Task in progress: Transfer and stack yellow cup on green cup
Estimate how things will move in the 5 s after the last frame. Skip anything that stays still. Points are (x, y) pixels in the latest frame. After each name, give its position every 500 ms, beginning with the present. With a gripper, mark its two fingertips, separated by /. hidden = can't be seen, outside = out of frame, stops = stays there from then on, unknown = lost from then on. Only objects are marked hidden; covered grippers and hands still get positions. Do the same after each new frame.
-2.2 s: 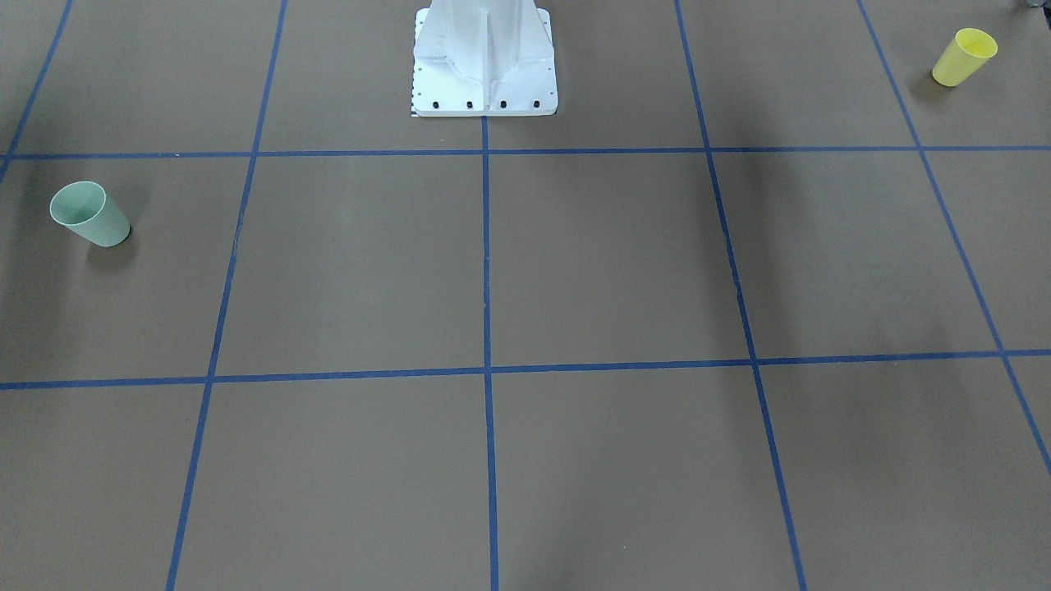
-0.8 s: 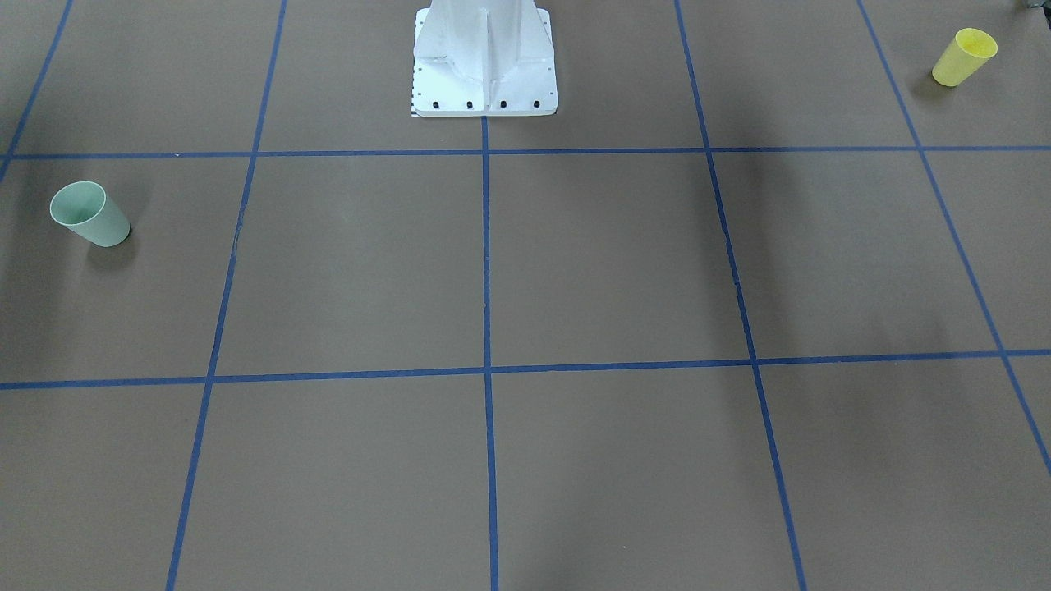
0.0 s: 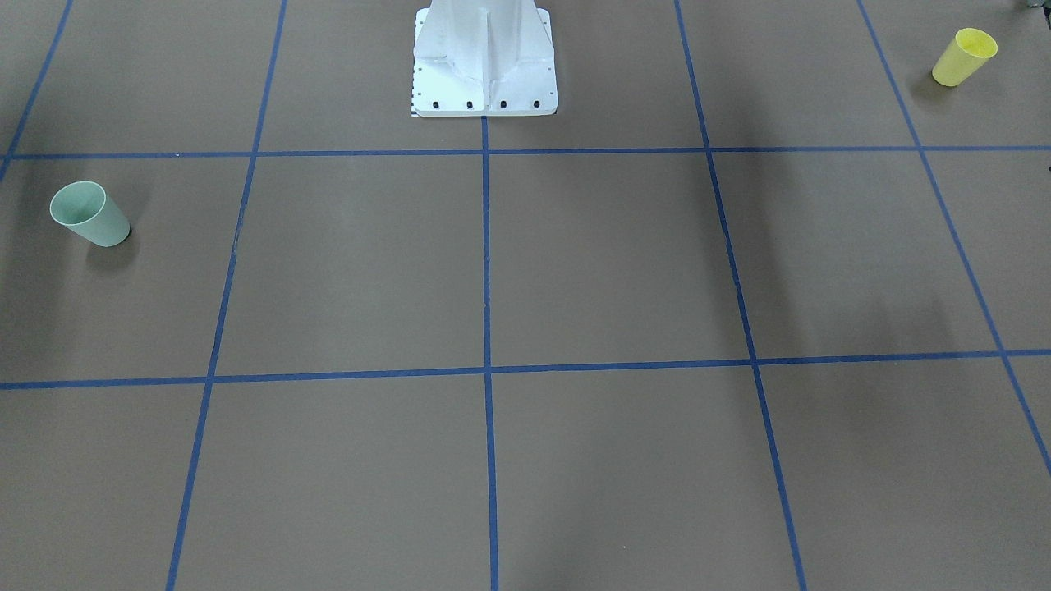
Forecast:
robot's left gripper: outside outside/(1024, 167) outside/(1017, 185) (1039, 198)/(999, 223) (1030, 200)/(1006, 240) (1005, 164)/(1001, 210) (993, 104)/(1010, 149) (959, 76)/(987, 114) (943, 59)/(973, 93) (933, 54)/(963, 86) (947, 52)/(979, 83)

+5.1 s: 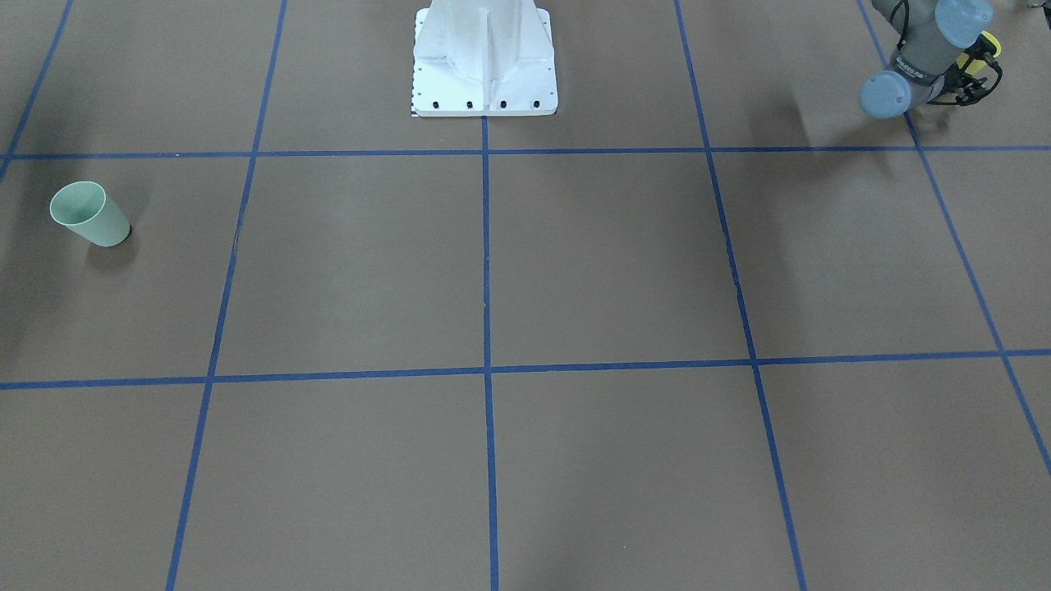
yellow cup: (967, 59) (967, 60) (967, 60) (967, 61) (995, 47) (1014, 77) (1026, 139) (1038, 200) (923, 282) (784, 367) (663, 383)
robot's left gripper: (948, 52)/(980, 82) (943, 52)/(975, 82) (947, 47)/(979, 76) (945, 43)/(976, 71) (970, 36)/(994, 58) (1038, 37)/outside outside outside/(1047, 211) (1011, 299)/(984, 331) (860, 381)/(817, 403) (629, 407)/(580, 405)

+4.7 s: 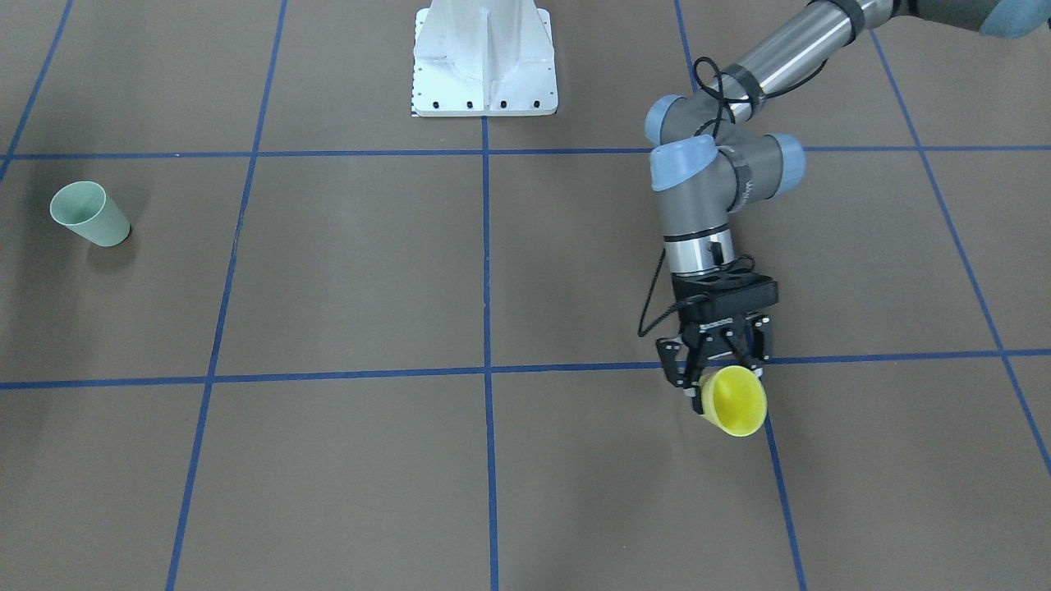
yellow cup: (732, 399) (622, 374) (511, 349) (443, 318) (429, 295) (433, 289) (437, 284) stops
robot's left gripper: (757, 398)/(710, 411) (573, 399)/(525, 389) (475, 351)/(431, 328) (448, 326)/(409, 299) (441, 314)/(408, 284) (450, 307)/(422, 276) stops
robot's right gripper: outside outside (125, 318)/(57, 334) (307, 316)/(241, 324) (360, 310)/(295, 317) (384, 298)/(320, 306) (415, 277)/(353, 287) (422, 274)/(365, 283) (426, 273)/(378, 281) (426, 275)/(390, 281) (423, 277)/(397, 281)

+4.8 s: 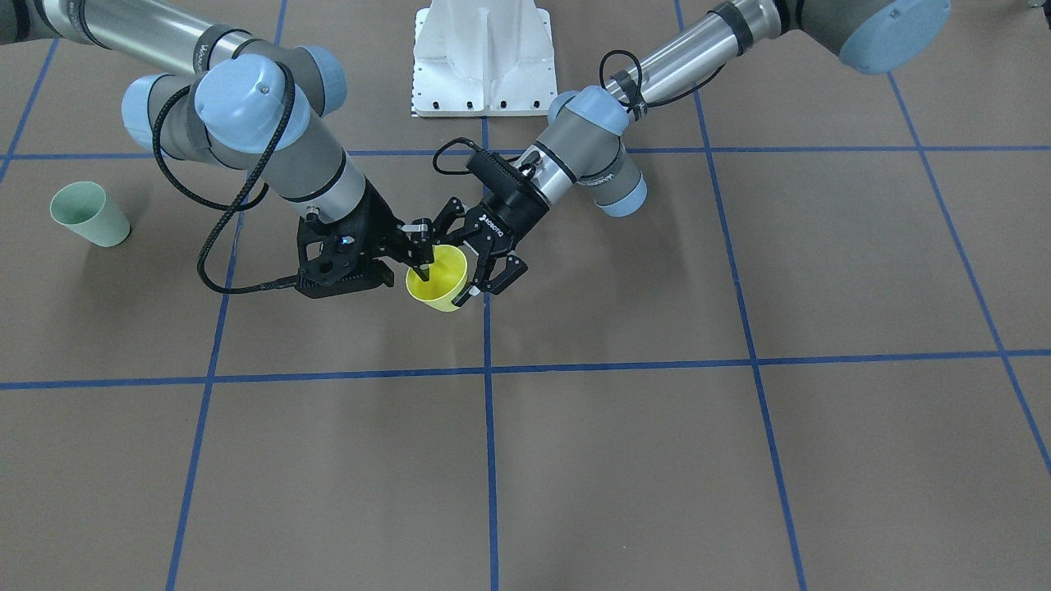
yellow cup: (440, 277) (440, 275) (368, 277) (251, 282) (143, 279) (83, 230) (38, 192) (45, 189) (56, 191) (74, 202) (78, 205)
robot's left gripper: (453, 302)/(424, 271) (452, 301)/(423, 270) (456, 294)/(416, 252) (469, 290)/(427, 247) (487, 300)/(441, 261) (508, 318)/(458, 282) (516, 325)/(465, 290) (516, 325)/(465, 290) (515, 325)/(464, 290) (515, 324)/(463, 290) (533, 334)/(481, 300)
robot's right gripper: (425, 276)/(393, 281) (413, 279)/(408, 280) (409, 282)/(406, 282) (289, 296)/(286, 296) (73, 266)/(71, 266) outside (4, 184)/(2, 183) (15, 183)/(13, 183) (18, 184)/(16, 184) (24, 185)/(15, 184) (40, 185)/outside

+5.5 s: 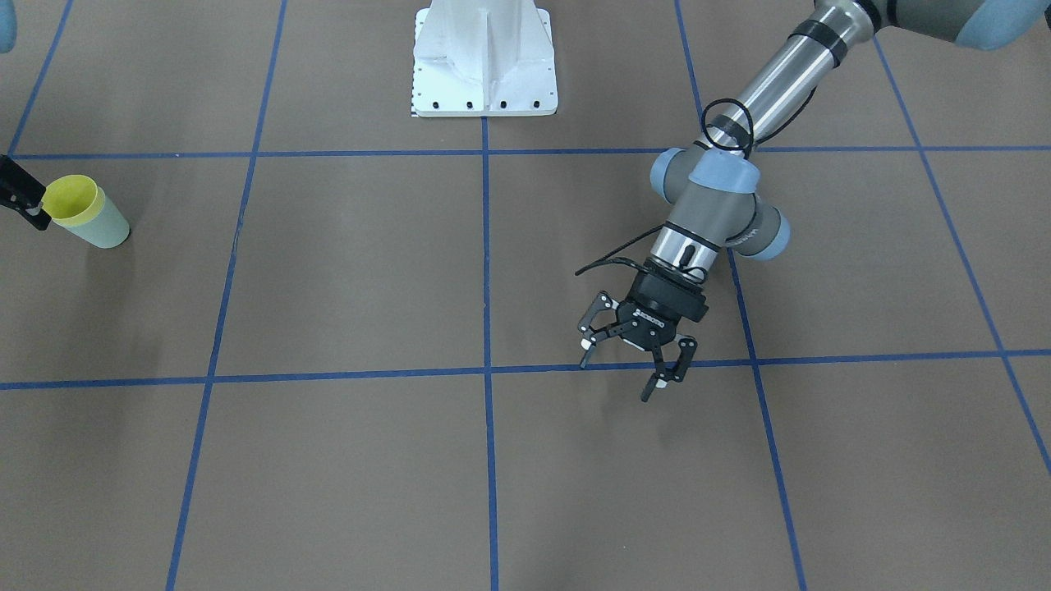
robot's left gripper: (644, 400)/(587, 370) (790, 447)/(726, 427) (953, 418)/(888, 401) outside/(1020, 334) outside/(1044, 252) outside/(1049, 215) outside/(1044, 189) outside/(1046, 199) outside/(1038, 194) outside/(1033, 178) outside/(1032, 180)
robot's right gripper: (48, 223)/outside (28, 283)/outside outside outside outside outside outside outside outside outside outside

